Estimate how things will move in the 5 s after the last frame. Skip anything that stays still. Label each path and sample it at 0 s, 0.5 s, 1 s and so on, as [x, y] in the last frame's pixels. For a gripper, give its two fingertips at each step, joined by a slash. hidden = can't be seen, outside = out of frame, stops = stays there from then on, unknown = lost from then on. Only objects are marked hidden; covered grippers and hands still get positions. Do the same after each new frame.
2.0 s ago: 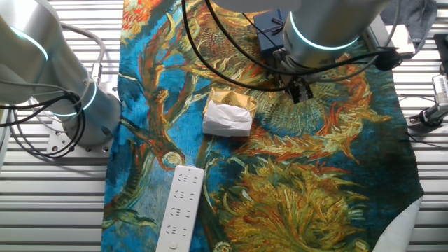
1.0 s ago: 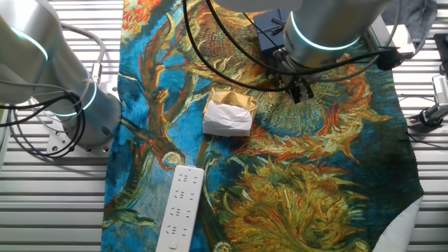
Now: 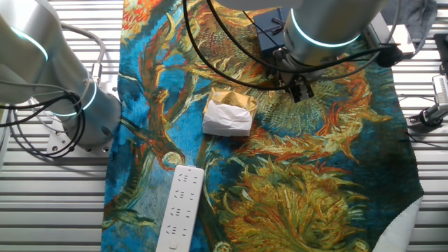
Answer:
gripper: [285, 88]/[285, 88] [285, 89]/[285, 89] [285, 88]/[285, 88] [285, 88]/[285, 88] [285, 88]/[285, 88] [285, 88]/[285, 88] [286, 86]/[286, 86] [289, 75]/[292, 82] stops

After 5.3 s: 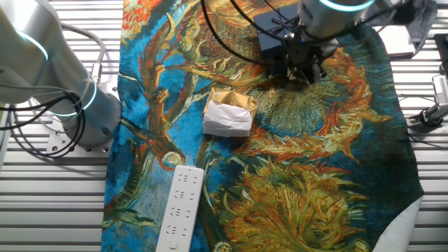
gripper: [292, 76]/[293, 78] [293, 77]/[293, 77] [293, 77]/[293, 77] [292, 77]/[292, 78] [288, 59]/[294, 64] [286, 37]/[294, 46] [284, 17]/[295, 31] [280, 6]/[296, 27] [277, 1]/[293, 24] stops

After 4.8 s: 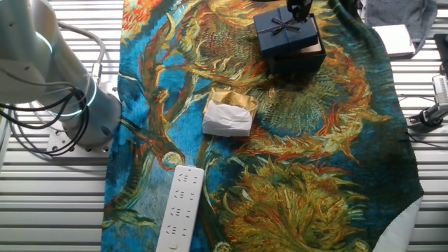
gripper: outside/[293, 22] [277, 1]/[292, 21] [277, 5]/[292, 19] [275, 6]/[292, 19] [273, 3]/[296, 20] [273, 2]/[295, 20] outside/[296, 14] outside/[288, 3] outside outside outside

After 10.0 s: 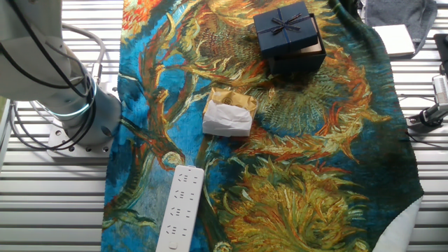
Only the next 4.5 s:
gripper: outside outside outside [267, 2]/[267, 2] [269, 5]/[269, 5] [271, 7]/[271, 7] [271, 8]/[271, 8] [273, 8]/[273, 8] [276, 9]/[276, 9] [279, 10]/[279, 10]

